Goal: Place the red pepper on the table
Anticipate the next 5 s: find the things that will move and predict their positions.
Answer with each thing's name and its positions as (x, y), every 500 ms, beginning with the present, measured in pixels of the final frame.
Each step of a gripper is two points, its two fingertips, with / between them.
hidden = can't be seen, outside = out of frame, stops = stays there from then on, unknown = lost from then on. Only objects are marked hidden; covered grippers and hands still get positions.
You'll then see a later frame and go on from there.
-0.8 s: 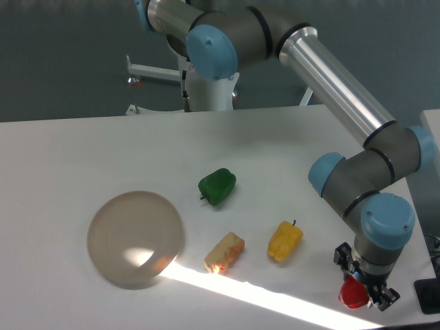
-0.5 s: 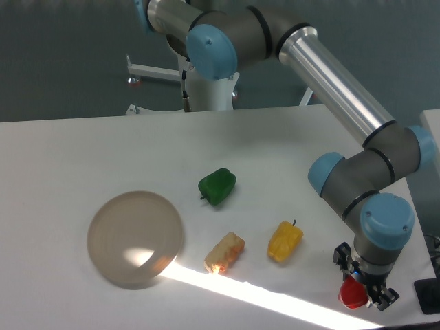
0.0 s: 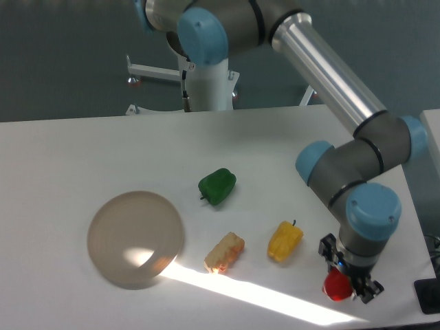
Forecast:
red pepper: (340, 285) (323, 235) (311, 195) (299, 174) (292, 170) (289, 170) (288, 170) stops
gripper: (352, 295)/(334, 275) (331, 244)/(314, 225) (320, 202)/(305, 184) (308, 182)/(296, 165) (300, 178)/(289, 161) (297, 178)/(286, 161) (294, 178)/(282, 160) (294, 180)/(283, 163) stops

